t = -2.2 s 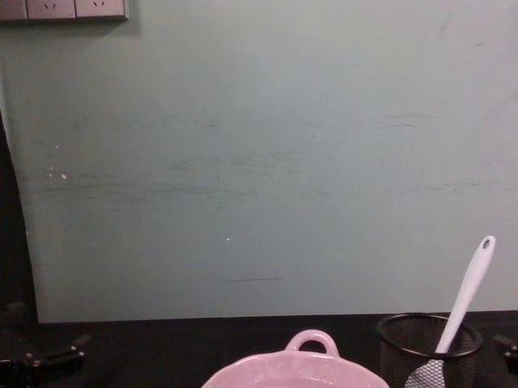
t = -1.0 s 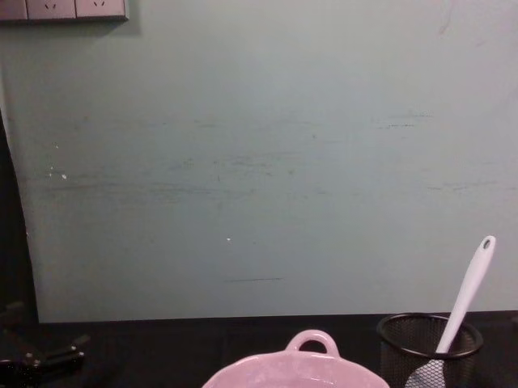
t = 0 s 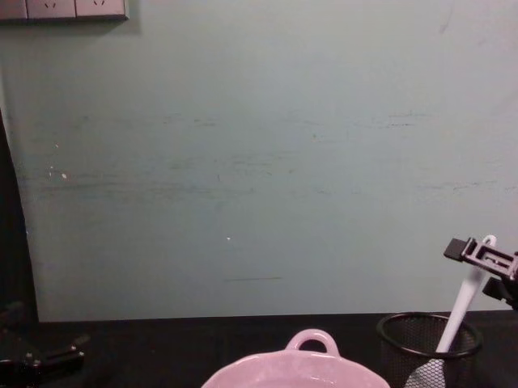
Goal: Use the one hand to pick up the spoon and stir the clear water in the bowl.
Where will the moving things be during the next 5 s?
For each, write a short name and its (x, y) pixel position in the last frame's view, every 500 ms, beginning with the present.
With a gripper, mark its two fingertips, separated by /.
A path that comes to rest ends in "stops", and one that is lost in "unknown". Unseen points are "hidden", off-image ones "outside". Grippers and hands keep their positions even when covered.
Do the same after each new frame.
white silicone spatula: (450, 327) (450, 327) (447, 306) (442, 270) (437, 234) (440, 209) (440, 208) (439, 208) (436, 208) (339, 248) (288, 324)
robot's right gripper: (452, 249)/(490, 283) (455, 241)/(483, 270) (458, 246)/(470, 257) (460, 226)/(466, 230) (441, 147)/(448, 148) (435, 112)/(443, 113) (436, 113)/(443, 113) (436, 113)/(443, 114) (432, 112)/(439, 113) (313, 125)/(321, 126) (275, 241)/(283, 239)

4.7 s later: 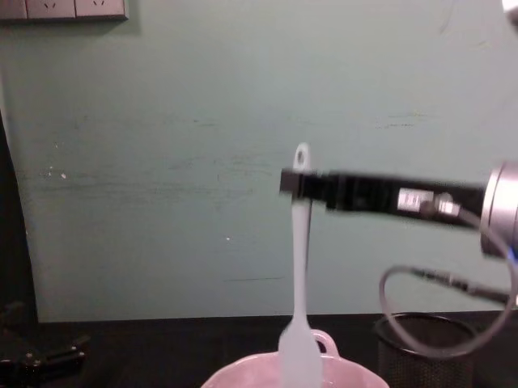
white silicone spatula: (300, 280) (280, 352) (302, 342) (323, 331) (316, 331) (267, 346) (276, 332) (285, 324) (270, 336) (250, 342) (266, 324)
robot's right gripper: (287, 182)/(294, 182) (264, 252)/(272, 250) (240, 235)/(247, 234) (298, 230)/(306, 229) (319, 239)/(327, 237) (259, 248)/(267, 247) (236, 237)/(244, 236) (303, 221)/(310, 220) (309, 239)/(316, 237) (232, 245)/(240, 243) (234, 230)/(241, 229)

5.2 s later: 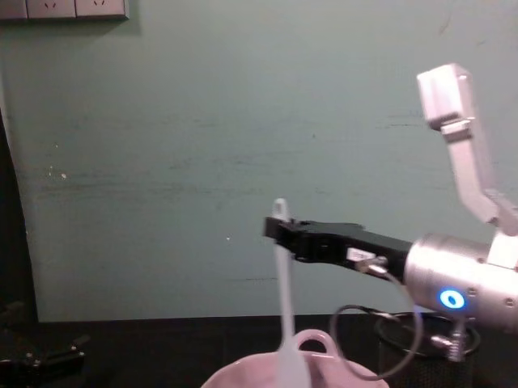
white silicone spatula: (287, 318) (338, 341) (289, 338) (240, 335) (293, 309) (334, 317) (286, 327) (245, 327) (298, 308) (327, 316) (292, 318)
robot's right gripper: (269, 225)/(276, 224) (325, 244)/(332, 243) (263, 260)/(271, 258) (211, 238)/(219, 237) (263, 217)/(270, 216) (318, 223)/(325, 222) (256, 247)/(263, 246) (212, 231)/(220, 231) (284, 214)/(291, 214) (309, 228)/(316, 228) (243, 246)/(250, 245)

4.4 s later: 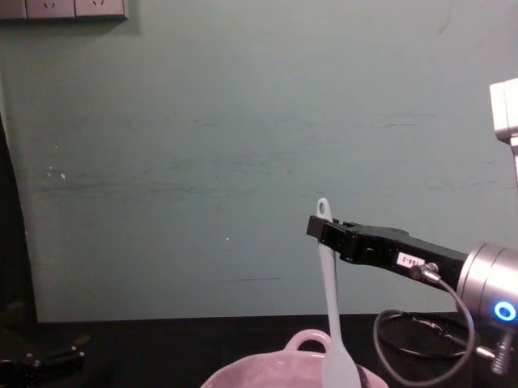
white silicone spatula: (334, 315) (299, 318) (264, 320) (247, 320) (303, 313) (295, 333) (237, 334) (253, 309) (282, 283) (358, 185) (412, 215)
robot's right gripper: (314, 223)/(321, 223) (262, 245)/(269, 244) (206, 237)/(214, 237) (219, 229)/(226, 229) (280, 221)/(287, 220) (284, 238)/(291, 238) (214, 238)/(221, 237) (237, 222)/(244, 221) (260, 206)/(268, 206) (346, 76)/(353, 77) (408, 119)/(415, 119)

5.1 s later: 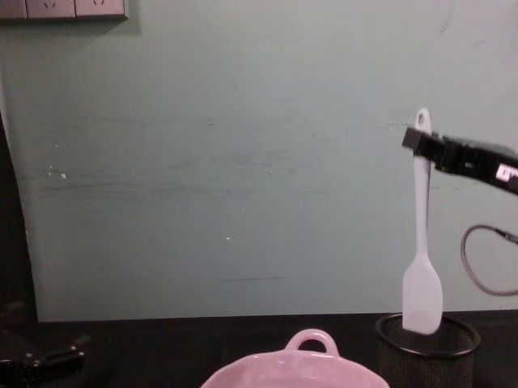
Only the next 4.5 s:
white silicone spatula: (422, 228) (423, 274) (424, 314) (428, 326) (434, 332) stops
robot's right gripper: (411, 135)/(418, 136) (410, 203)/(417, 205) (431, 221)/(438, 224) (427, 244)/(434, 248) (441, 262)/(460, 272) (469, 265)/(514, 283) outside (480, 321)/outside (474, 326)/outside (475, 325)/outside

